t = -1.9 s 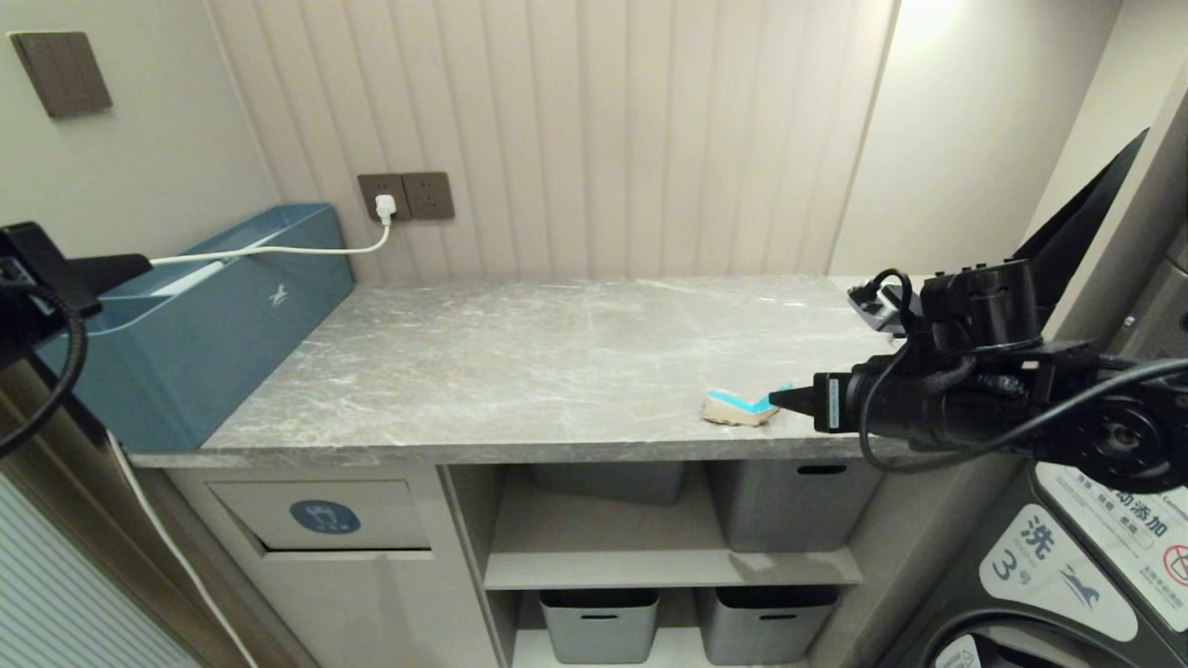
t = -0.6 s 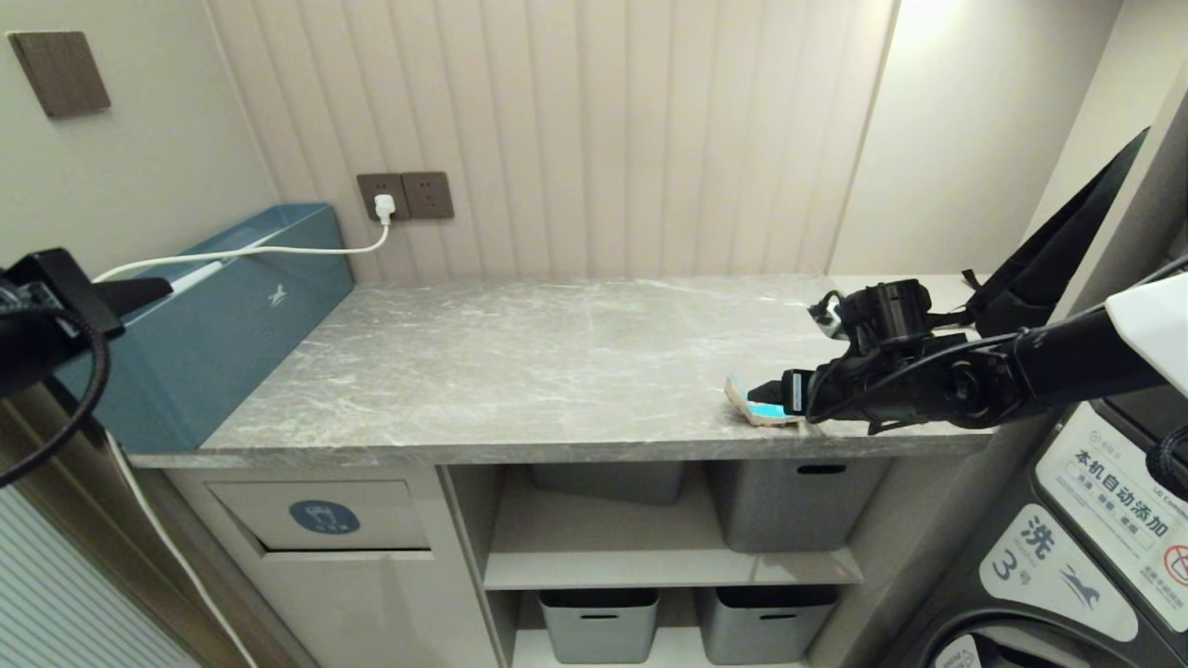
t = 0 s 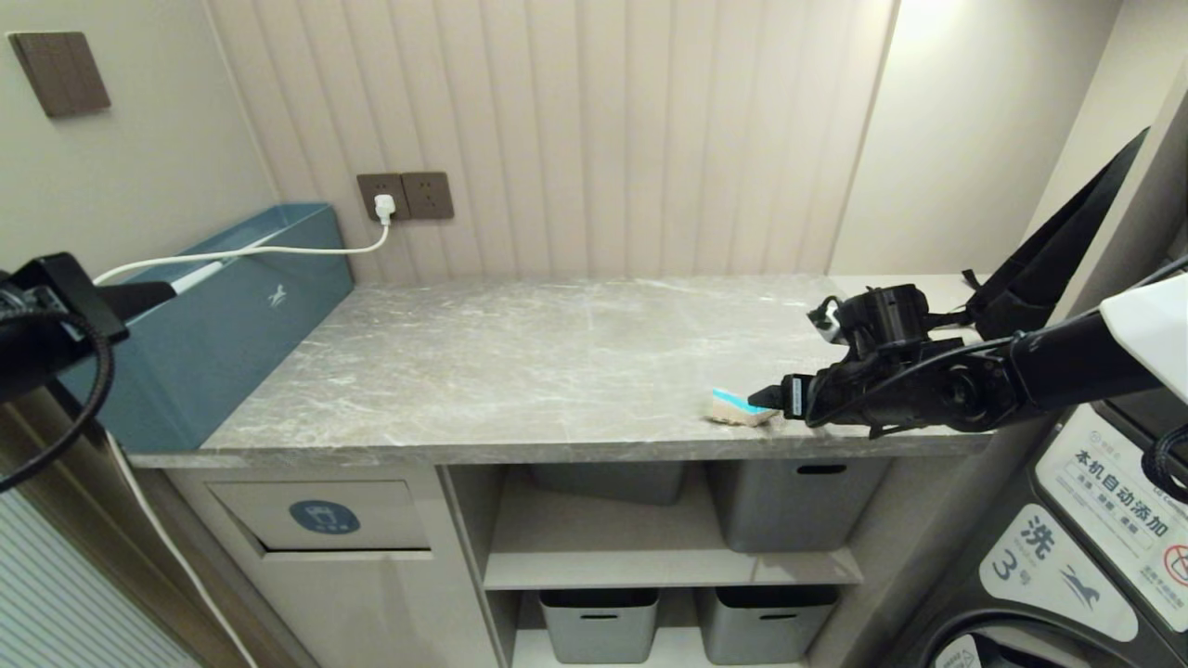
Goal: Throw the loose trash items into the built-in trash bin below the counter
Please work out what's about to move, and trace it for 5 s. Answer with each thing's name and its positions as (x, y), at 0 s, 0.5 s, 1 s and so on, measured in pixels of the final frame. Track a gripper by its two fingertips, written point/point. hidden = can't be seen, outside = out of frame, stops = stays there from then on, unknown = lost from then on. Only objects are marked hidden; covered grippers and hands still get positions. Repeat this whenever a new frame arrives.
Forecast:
cardboard scrap with blue tape: (746, 406) (750, 408) (711, 376) (668, 340) (626, 302) (578, 318) (557, 328) (561, 330) (554, 332) (535, 311) (547, 314)
robot's left gripper: (166, 283)/(168, 282) (163, 283)/(166, 281) (228, 209)/(230, 207) (422, 291)/(448, 267) (477, 322)/(519, 275) (516, 345)/(572, 298) (526, 344)/(579, 303) (549, 324)/(550, 323) (541, 319)/(543, 318) (512, 298)/(513, 297) (512, 299)/(514, 298)
robot's right gripper: (746, 398)/(809, 404) (768, 402)/(776, 402) (743, 380)/(745, 380) (691, 293)/(693, 294) (655, 277)/(658, 278) (610, 289)/(613, 289) (585, 298)/(588, 299) (585, 300)/(588, 300) (571, 290)/(621, 292) (668, 230)/(741, 245) (891, 194)/(983, 212)

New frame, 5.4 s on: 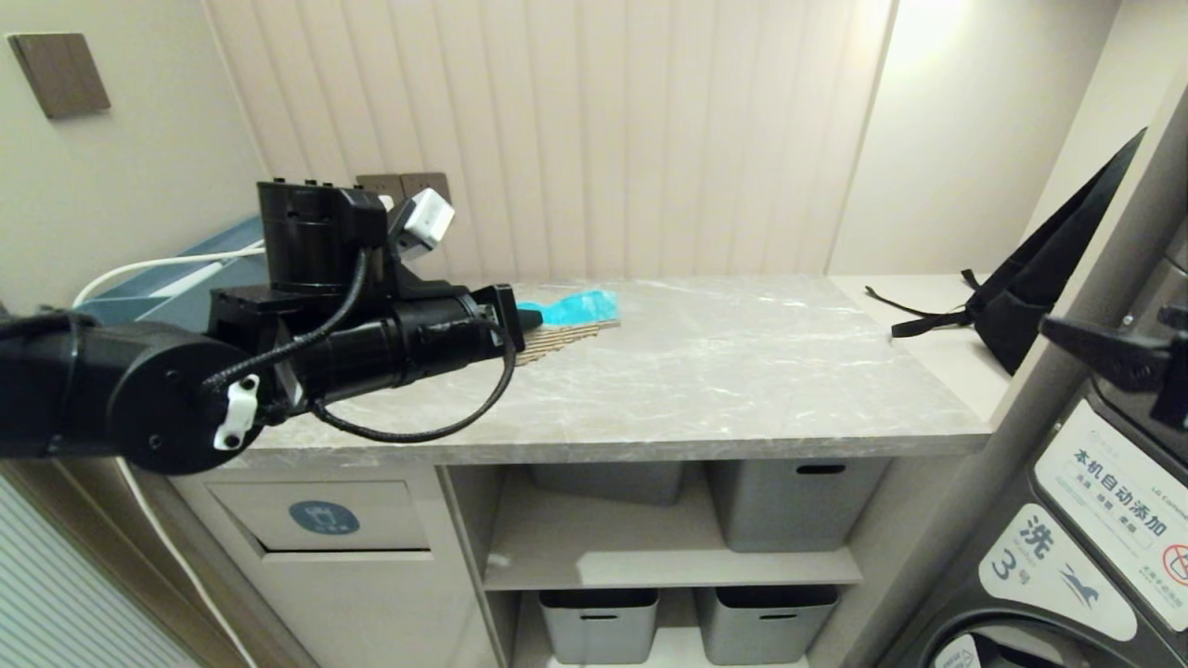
cardboard scrap with blue tape: (562, 323) (580, 313) (575, 310) (565, 315) (508, 350) (353, 427) (244, 491) (223, 517) (224, 506) (227, 468) (236, 419)
trash bin flap with blue sticker: (325, 516) (325, 516) (325, 516) (325, 516) (325, 516) (325, 516) (324, 513) (314, 497) (294, 463) (271, 423) (248, 382)
robot's left gripper: (539, 310)/(541, 309) (552, 302)/(554, 302) (545, 297)/(547, 297) (538, 304)/(541, 303) (478, 338)/(480, 338) (308, 447)/(311, 447) (203, 492)/(206, 491) (187, 513)/(189, 512) (187, 516)/(190, 516) (192, 498)/(195, 498) (193, 424)/(195, 423)
robot's right gripper: (1029, 319)/(1145, 313) outside/(1093, 603) outside outside outside outside outside outside outside stops

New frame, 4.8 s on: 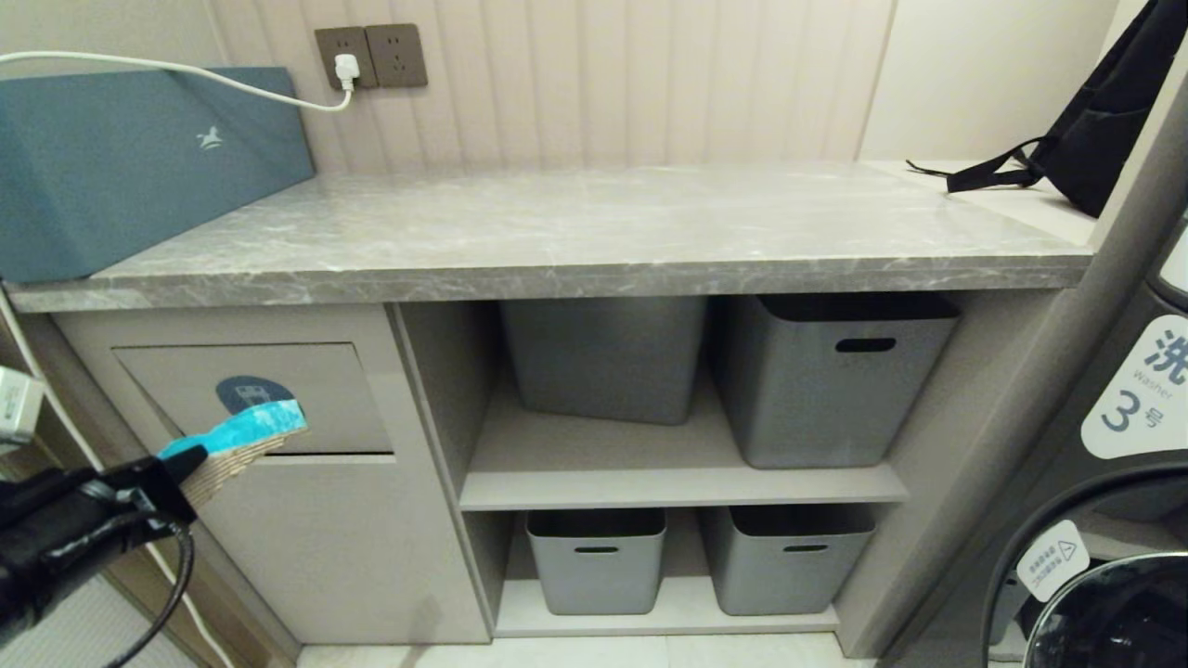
cardboard scrap with blue tape: (228, 445) (250, 389) (286, 367) (308, 378) (317, 382) hidden hidden hidden hidden hidden hidden
trash bin flap with blue sticker: (258, 399) (238, 364) (238, 354) (252, 340) (255, 337) (253, 340) (248, 348) (242, 355) stops
robot's left gripper: (192, 445)/(194, 445) (215, 387)/(217, 386) (268, 363)/(270, 362) (296, 373)/(298, 372) (289, 381)/(317, 374) (283, 370)/(334, 358) (289, 360)/(346, 345) (280, 385)/(343, 368) (257, 381)/(294, 372) (176, 365)/(179, 365) outside

